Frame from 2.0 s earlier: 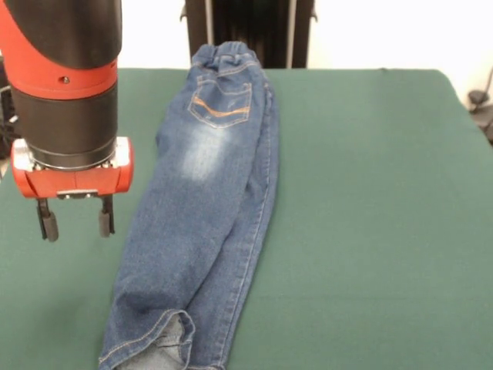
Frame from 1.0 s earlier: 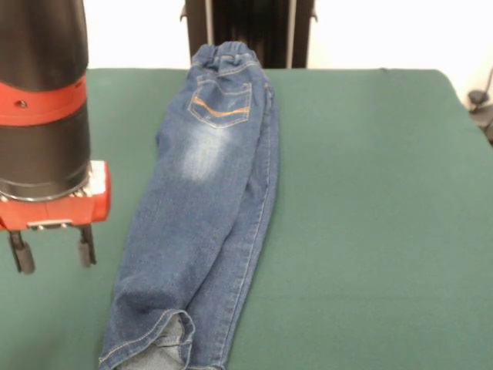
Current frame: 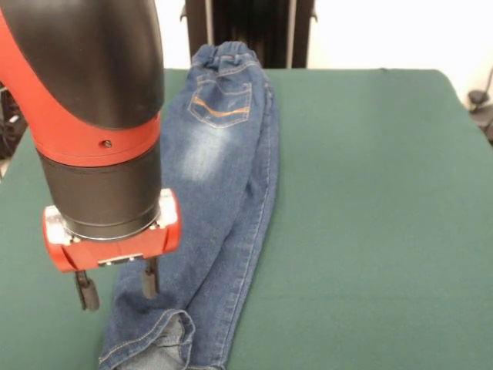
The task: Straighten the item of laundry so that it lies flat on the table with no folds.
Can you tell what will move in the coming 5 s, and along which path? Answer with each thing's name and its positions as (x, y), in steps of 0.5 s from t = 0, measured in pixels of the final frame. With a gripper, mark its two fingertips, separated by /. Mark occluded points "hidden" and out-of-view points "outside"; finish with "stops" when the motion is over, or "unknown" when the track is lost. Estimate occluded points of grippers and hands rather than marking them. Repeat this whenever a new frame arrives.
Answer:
gripper: (146, 300)/(101, 309) (173, 311)/(127, 322) (219, 325)/(175, 339) (244, 319)/(203, 333) (247, 296)/(209, 309) (227, 302)/(188, 315) (194, 314)/(152, 326) (181, 316)/(141, 328) (189, 318)/(150, 329) (195, 319)/(156, 330) (191, 325)/(181, 328)

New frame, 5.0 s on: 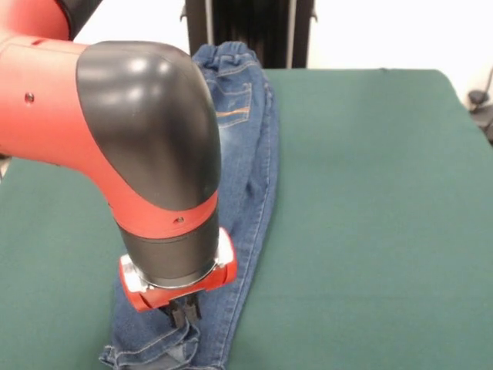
gripper: (191, 325)/(181, 328) (194, 327)/(194, 327) (194, 342)/(194, 342) (183, 368)/(183, 368) outside outside outside outside outside outside outside

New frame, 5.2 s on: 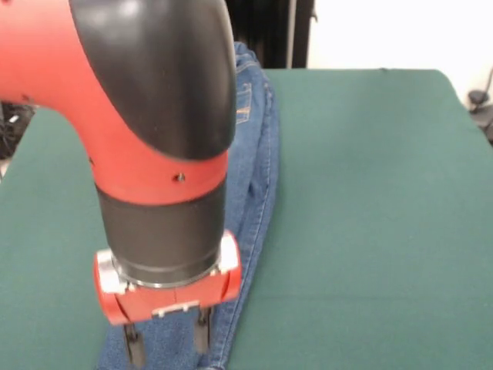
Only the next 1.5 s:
gripper: (194, 353)/(145, 364) (169, 295)/(120, 304) (138, 268)/(89, 273) (111, 250)/(65, 250)

